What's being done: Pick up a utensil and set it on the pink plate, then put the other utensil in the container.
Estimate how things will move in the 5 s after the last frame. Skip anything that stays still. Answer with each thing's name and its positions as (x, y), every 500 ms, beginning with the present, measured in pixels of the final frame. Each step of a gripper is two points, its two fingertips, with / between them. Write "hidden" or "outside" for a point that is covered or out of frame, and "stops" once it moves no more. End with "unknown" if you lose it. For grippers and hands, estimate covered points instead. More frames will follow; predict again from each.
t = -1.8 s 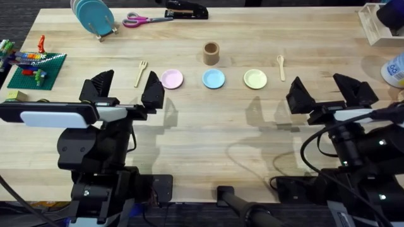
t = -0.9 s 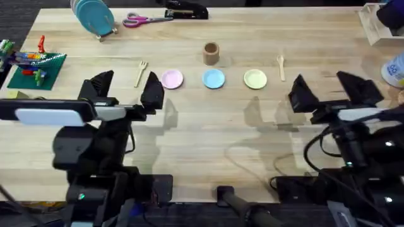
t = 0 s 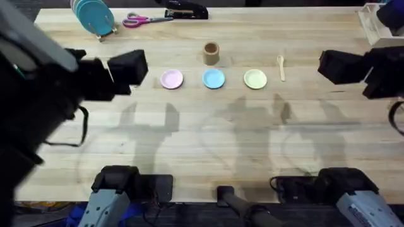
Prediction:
wooden fork: (141, 74) (141, 74) (141, 74) (141, 74) (141, 74) (141, 74) (141, 74) (141, 74) (141, 74) (140, 74) (133, 59)
robot's left gripper: (85, 51)/(131, 51) (94, 44)/(138, 46) (110, 52)/(148, 56) (110, 42)/(147, 49) (112, 44)/(143, 51) (127, 58)/(152, 62) (127, 64)/(151, 68) (129, 70)/(153, 73) (132, 70)/(147, 73) (140, 71)/(142, 71) (141, 67)/(141, 68)
robot's right gripper: (327, 52)/(372, 49) (313, 55)/(353, 54) (308, 51)/(346, 50) stops

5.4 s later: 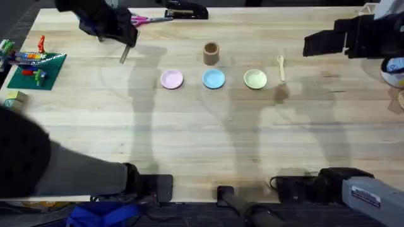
wooden fork: (128, 48) (155, 59) (165, 72) (171, 77) stops
robot's left gripper: (130, 42)/(130, 42) (160, 56)/(160, 56) (166, 66)/(166, 66) (173, 74)/(173, 74) (169, 75)/(178, 76) (161, 73)/(186, 76) (149, 53)/(180, 57) (145, 64)/(179, 72) (157, 64)/(185, 82) (163, 63)/(189, 82) (163, 63)/(189, 82)

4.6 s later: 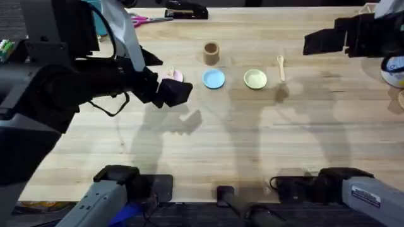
wooden spoon: (281, 67) (281, 67) (281, 67) (281, 67) (281, 67) (282, 67) (283, 67) (284, 66) (292, 46) (272, 15) (248, 4)
robot's right gripper: (308, 49)/(346, 49) (304, 45)/(341, 44) (284, 61)/(312, 60) (276, 69)/(302, 68) (271, 68)/(297, 68) (277, 66)/(289, 66) (283, 65)/(284, 65) (284, 64)/(284, 64) (293, 43)/(293, 43) (273, 4)/(273, 4) outside

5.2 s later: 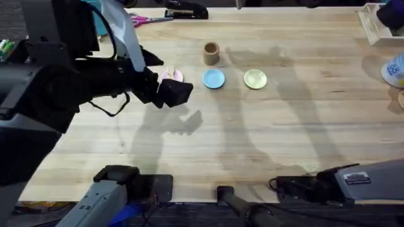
wooden spoon: (238, 1) hidden hidden (214, 10) (210, 24) (209, 37) (208, 44) (208, 50) stops
robot's right gripper: outside outside outside (216, 7)/(216, 7) (212, 25)/(212, 24) (210, 36)/(210, 36) (209, 41)/(209, 41) (209, 50)/(208, 43) (209, 59)/(208, 34) (214, 37)/(215, 16) (229, 27)/(237, 17)

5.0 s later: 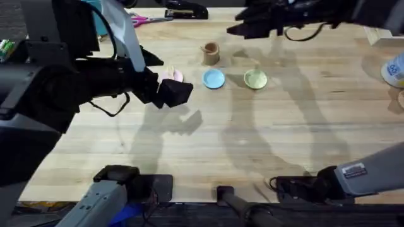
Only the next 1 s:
robot's right gripper: (229, 27)/(237, 17) (252, 56)/(267, 41) (266, 77)/(288, 60)

